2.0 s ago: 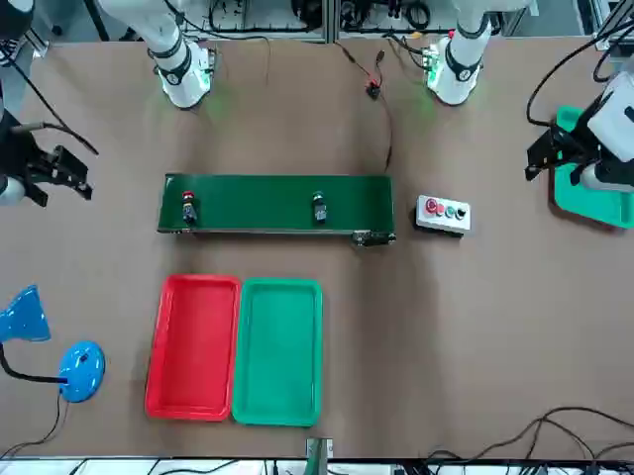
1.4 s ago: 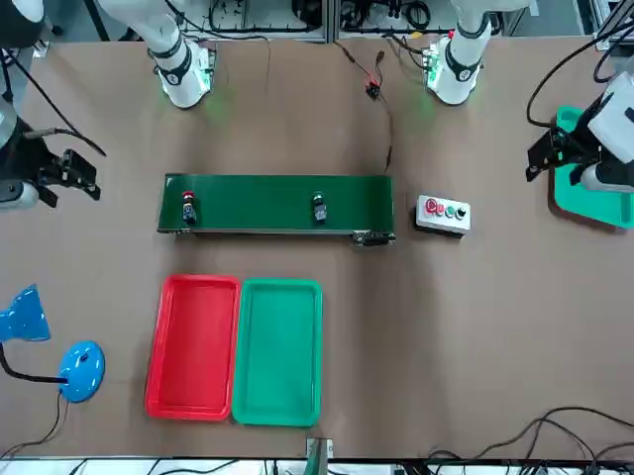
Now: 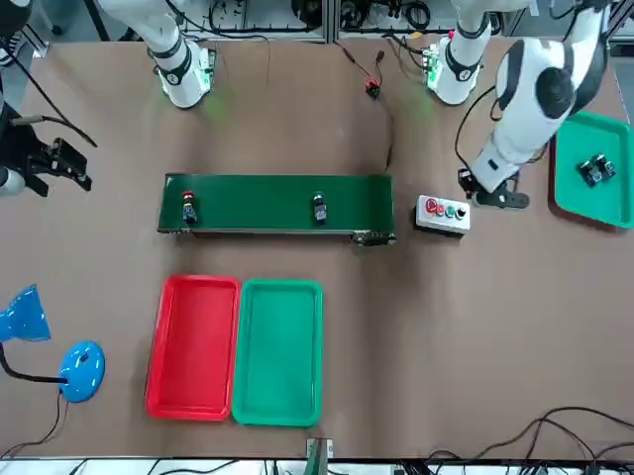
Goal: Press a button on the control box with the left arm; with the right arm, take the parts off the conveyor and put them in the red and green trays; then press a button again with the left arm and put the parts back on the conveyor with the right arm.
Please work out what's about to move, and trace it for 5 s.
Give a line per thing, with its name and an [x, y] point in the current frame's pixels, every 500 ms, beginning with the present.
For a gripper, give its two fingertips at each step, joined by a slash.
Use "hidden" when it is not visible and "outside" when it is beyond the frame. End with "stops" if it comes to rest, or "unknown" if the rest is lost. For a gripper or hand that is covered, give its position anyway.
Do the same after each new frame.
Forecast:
right gripper: [465, 196]/[468, 198] [451, 202]/[454, 204] [447, 207]/[450, 209] [444, 206]/[447, 208] [444, 207]/[447, 209] [444, 208]/[447, 210] [444, 210]/[447, 211] [456, 221]/[459, 223] [488, 222]/[491, 224] [534, 206]/[537, 208] [526, 189]/[529, 191]

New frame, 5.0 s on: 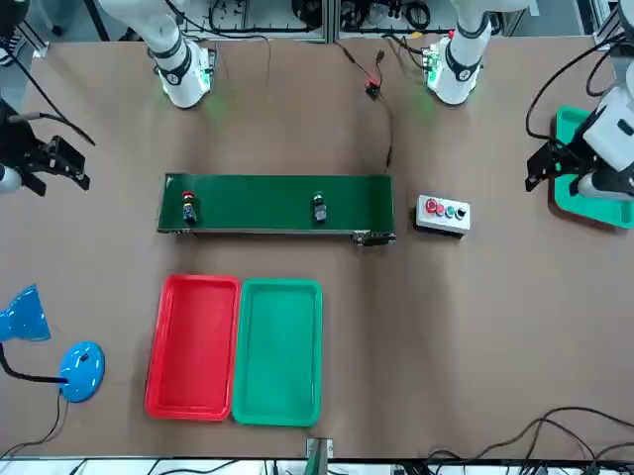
red-capped push button part: [188, 207] [188, 207] [188, 207] [188, 207] [188, 207] hidden hidden hidden hidden [193, 220] [188, 250]
left gripper: [87, 189]/[45, 195] [92, 188]/[50, 194] [151, 209]/[117, 214] [175, 210]/[147, 213] [195, 210]/[172, 212] [198, 208]/[177, 211] [202, 206]/[182, 209] [200, 207]/[184, 209] [199, 210]/[185, 212] [199, 216]/[186, 218] [193, 247]/[181, 249]
right gripper: [526, 189]/[529, 191] [528, 190]/[531, 193] [516, 179]/[519, 182] [518, 176]/[521, 179] stops

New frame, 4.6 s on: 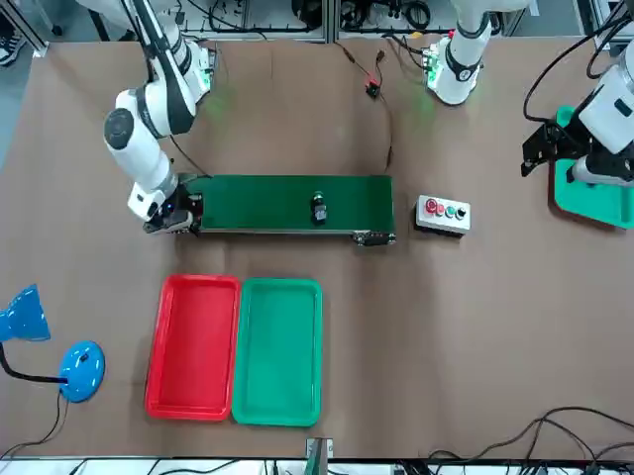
red-capped push button part: [193, 220] [186, 258] [179, 295] [174, 325] [177, 325] stops
left gripper: [199, 217]/[186, 219] [192, 255]/[179, 257] [185, 293]/[172, 294] [183, 321]/[170, 322] [204, 310]/[186, 311] [224, 299]/[202, 300] [268, 256]/[244, 257] [314, 214]/[295, 215] [333, 204]/[313, 206] [332, 206]/[314, 207] [328, 207]/[314, 208]

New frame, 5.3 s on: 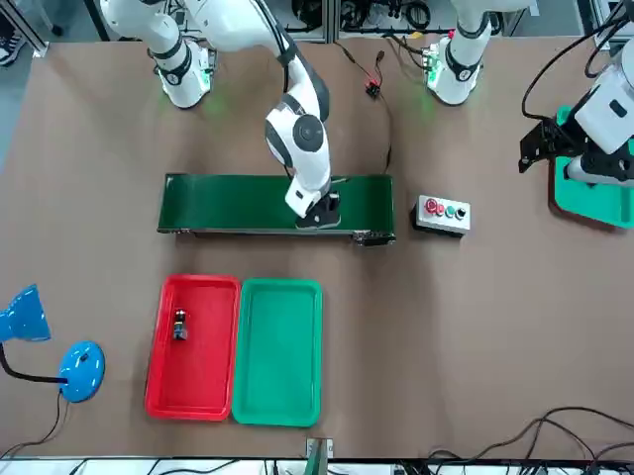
left gripper: [327, 208]/[314, 209] [328, 217]/[315, 218] [287, 285]/[274, 285] [279, 300]/[267, 300] [272, 315]/[259, 315] [268, 321]/[255, 321] [270, 321]/[253, 321] [262, 329]/[240, 328] [198, 315]/[166, 311] [117, 260]/[76, 255] [67, 199]/[26, 194]

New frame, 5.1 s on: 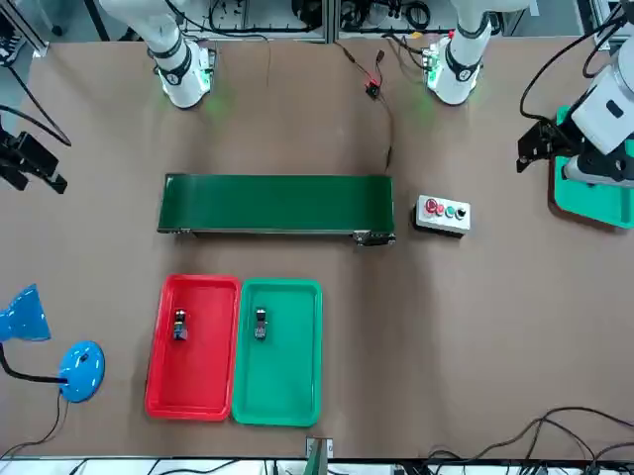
right gripper: [517, 170]/[520, 173] [517, 170]/[520, 173] [514, 174]/[517, 177] [498, 190]/[501, 192] [479, 199]/[482, 201] [460, 209]/[463, 211] [450, 211]/[453, 213] [448, 211]/[451, 213] [447, 211]/[450, 213] [452, 211]/[455, 213] [481, 205]/[484, 207]

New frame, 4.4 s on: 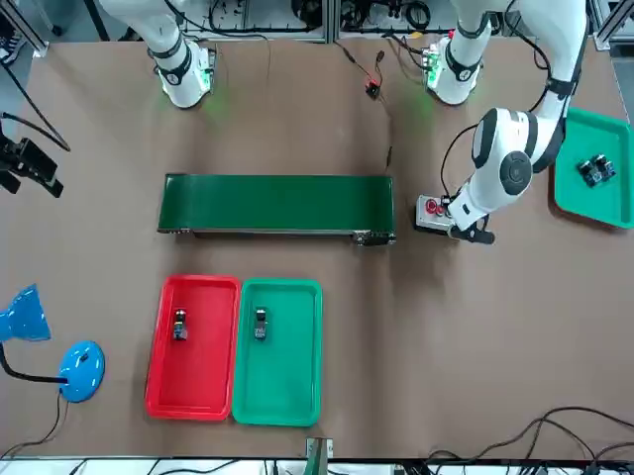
left gripper: [57, 196]/[15, 192] [61, 197]/[18, 193] [64, 198]/[21, 195] [67, 199]/[24, 196] [94, 229]/[51, 231] [124, 262]/[84, 266] [154, 293]/[122, 297] [183, 319]/[160, 323] [187, 322]/[164, 326] [190, 326]/[169, 329] [189, 323]/[173, 326]
right gripper: [446, 212]/[449, 214] [475, 206]/[478, 208] [504, 201]/[507, 203] [533, 195]/[536, 198] [529, 183]/[532, 186] [526, 180]/[529, 183] [521, 182]/[524, 185] stops

